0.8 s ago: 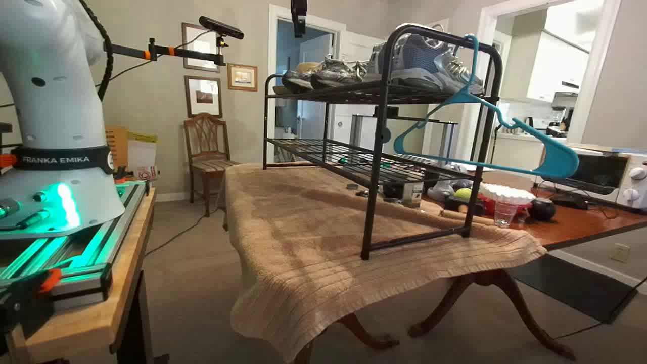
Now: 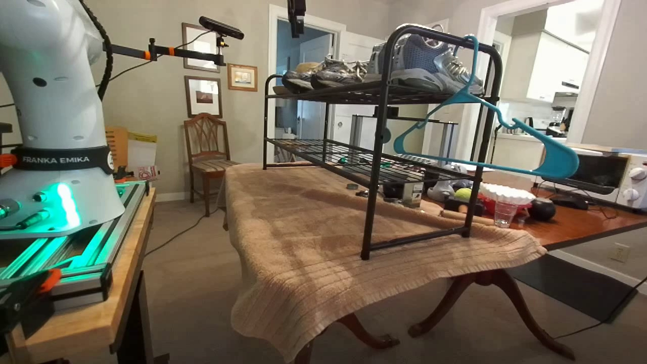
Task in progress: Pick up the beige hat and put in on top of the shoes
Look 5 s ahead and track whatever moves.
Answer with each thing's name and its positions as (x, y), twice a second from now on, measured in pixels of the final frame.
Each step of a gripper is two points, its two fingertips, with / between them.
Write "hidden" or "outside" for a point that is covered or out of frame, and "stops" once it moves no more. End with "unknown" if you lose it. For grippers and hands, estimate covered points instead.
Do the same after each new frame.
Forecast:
beige hat: (309, 79) (309, 79) (309, 79) (309, 79) (309, 79) (309, 79) (310, 78) (312, 71) (320, 58) (331, 41) (342, 35)
gripper: (300, 34)/(295, 39) (287, 43)/(278, 46) (298, 58)/(285, 59) (301, 59)/(286, 59) (320, 58)/(306, 57) (325, 68)/(313, 68) (323, 72)/(318, 71) (319, 63)/(318, 62) (320, 50)/(319, 50) (331, 26)/(330, 26) (341, 15)/(340, 14)

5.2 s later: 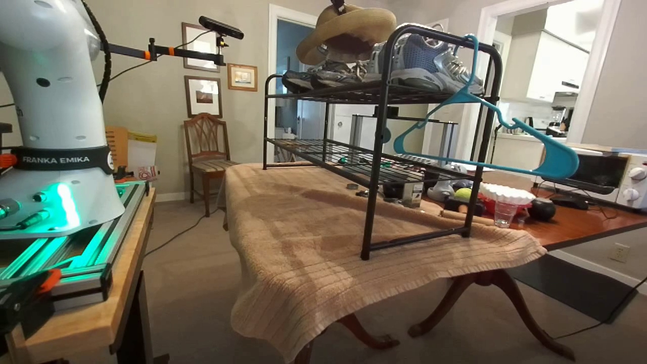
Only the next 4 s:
beige hat: (346, 35) (349, 44) stops
gripper: (344, 19)/(344, 18) (353, 31)/(353, 30) (355, 34)/(355, 33) (352, 33)/(351, 29) (350, 20)/(348, 15) (344, 12)/(337, 12) (337, 1)/(327, 5) (323, 0)/(313, 6) outside/(309, 3)

